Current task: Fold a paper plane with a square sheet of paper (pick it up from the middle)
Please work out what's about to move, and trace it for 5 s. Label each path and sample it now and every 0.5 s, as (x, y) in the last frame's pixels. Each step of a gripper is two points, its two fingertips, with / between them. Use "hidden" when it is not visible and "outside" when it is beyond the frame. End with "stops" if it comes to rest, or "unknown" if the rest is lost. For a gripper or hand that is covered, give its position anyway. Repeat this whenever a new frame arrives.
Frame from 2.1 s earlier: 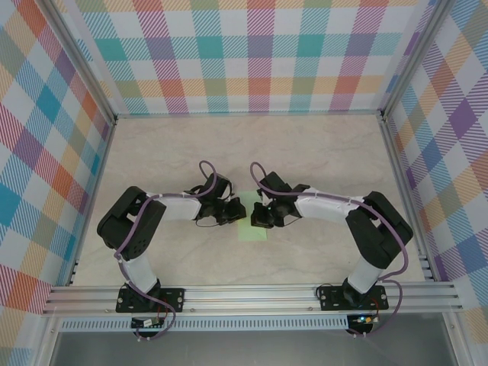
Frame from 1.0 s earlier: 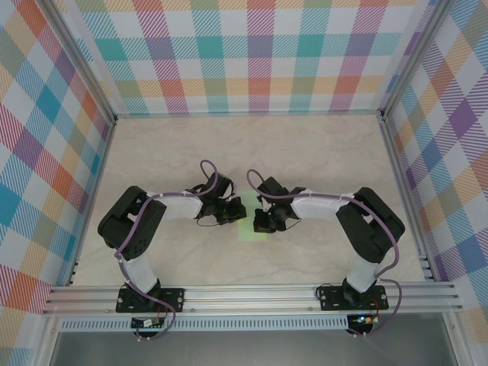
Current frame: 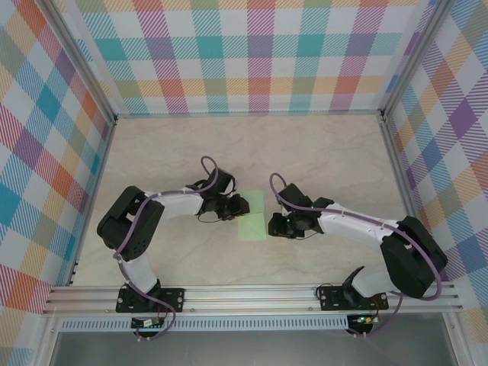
light green folded paper: (251, 216) (251, 216) (251, 216) (252, 214) (253, 213) (254, 213) (249, 204) (196, 190) (207, 196) (227, 203) (234, 206)
robot's left gripper: (245, 214)/(249, 212) (238, 213)/(246, 208) (235, 220)/(245, 213) (242, 222)/(252, 216) (248, 221)/(254, 217) (251, 217)/(253, 216) (247, 205)/(248, 205) (210, 187)/(210, 188) (223, 203)/(224, 203) (239, 213)/(248, 218) (237, 202)/(254, 203)
robot's right gripper: (271, 232)/(277, 233) (258, 216)/(270, 217) (260, 213)/(262, 213) (261, 210)/(262, 210) (263, 212)/(264, 212) (263, 209)/(271, 211) (282, 192)/(305, 199) (298, 194)/(324, 203) (306, 199)/(331, 210) (314, 200)/(340, 213) (294, 194)/(320, 203)

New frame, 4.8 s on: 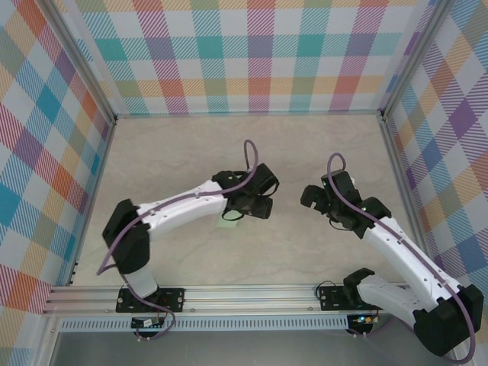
light green folded paper: (232, 204) (237, 207) (237, 208) (240, 210) (242, 213) (245, 215) (245, 215) (245, 215) (245, 215) (248, 217) (249, 220)
robot's left gripper: (247, 205)/(264, 210) (218, 209)/(226, 207) (228, 212)/(234, 211) (235, 218)/(241, 215) (240, 212)/(246, 209) (238, 211)/(244, 208) (239, 210)/(244, 207) (239, 211)/(245, 208) (239, 210)/(244, 208) (241, 211)/(247, 208) (242, 208)/(249, 205)
robot's right gripper: (308, 196)/(335, 207) (262, 191)/(284, 197) (250, 191)/(272, 196) (264, 201)/(287, 207) (258, 217)/(277, 225) (249, 226)/(266, 236) (248, 230)/(262, 239) (246, 232)/(257, 239) (248, 233)/(254, 237) (256, 236)/(256, 236) (260, 243)/(260, 243)

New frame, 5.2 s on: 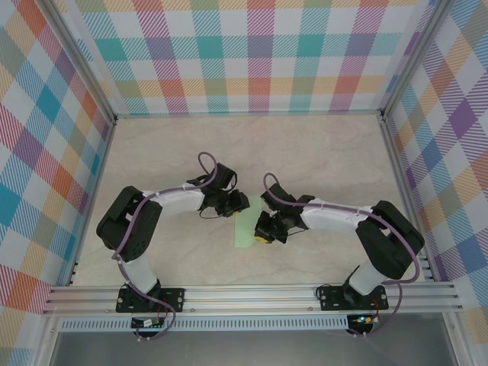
robot's left gripper: (240, 210)/(247, 207) (239, 212)/(245, 209) (238, 212)/(245, 210) (238, 212)/(245, 210) (238, 212)/(245, 209) (238, 212)/(245, 210) (238, 212)/(244, 209) (238, 212)/(244, 209) (237, 205)/(243, 202) (228, 216)/(233, 213) (224, 221)/(229, 218)
robot's right gripper: (257, 238)/(257, 238) (251, 232)/(251, 232) (245, 227)/(245, 227) (244, 227)/(244, 227) (242, 225)/(243, 225) stops

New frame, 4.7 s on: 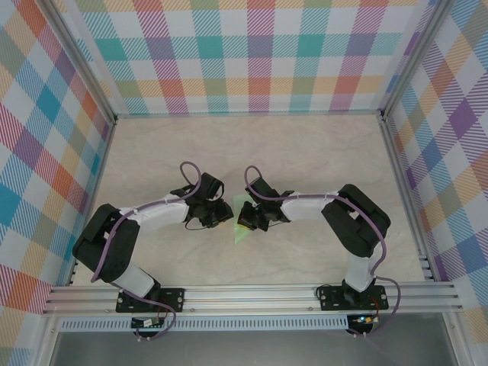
robot's left gripper: (224, 219)/(230, 216) (225, 220)/(230, 217) (225, 220)/(230, 217) (225, 220)/(231, 217) (226, 220)/(231, 217) (225, 225)/(230, 222) (222, 227)/(226, 225) (228, 226)/(232, 224) (234, 230)/(236, 228) (237, 234)/(238, 233) (239, 237)/(240, 236)

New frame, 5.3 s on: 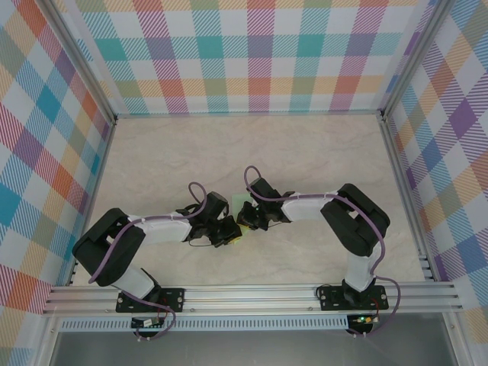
robot's right gripper: (239, 223)/(241, 224) (242, 225)/(244, 226) (242, 225)/(244, 226) (242, 225)/(244, 225) (242, 225)/(244, 226) (241, 225)/(243, 225) (241, 224)/(243, 225) (241, 224)/(242, 225) (241, 224)/(243, 225) (245, 216)/(247, 217) (245, 231)/(246, 232)

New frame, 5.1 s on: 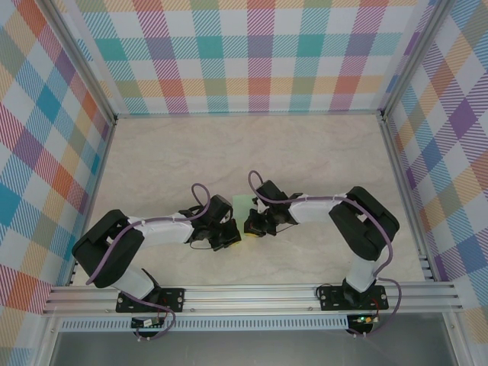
robot's left gripper: (239, 241)/(239, 241) (238, 241)/(238, 241) (238, 241)/(238, 241) (238, 241)/(238, 241) (238, 242)/(238, 241) (238, 242)/(238, 242) (238, 242)/(238, 242) (235, 240)/(237, 239) (243, 233)/(245, 232) (241, 237)/(243, 237) (234, 245)/(236, 244)
robot's right gripper: (245, 233)/(245, 233) (246, 232)/(246, 232) (257, 215)/(257, 215) (253, 212)/(254, 212) (247, 227)/(247, 227) (260, 213)/(260, 213) (249, 218)/(250, 218) (251, 224)/(251, 224) stops

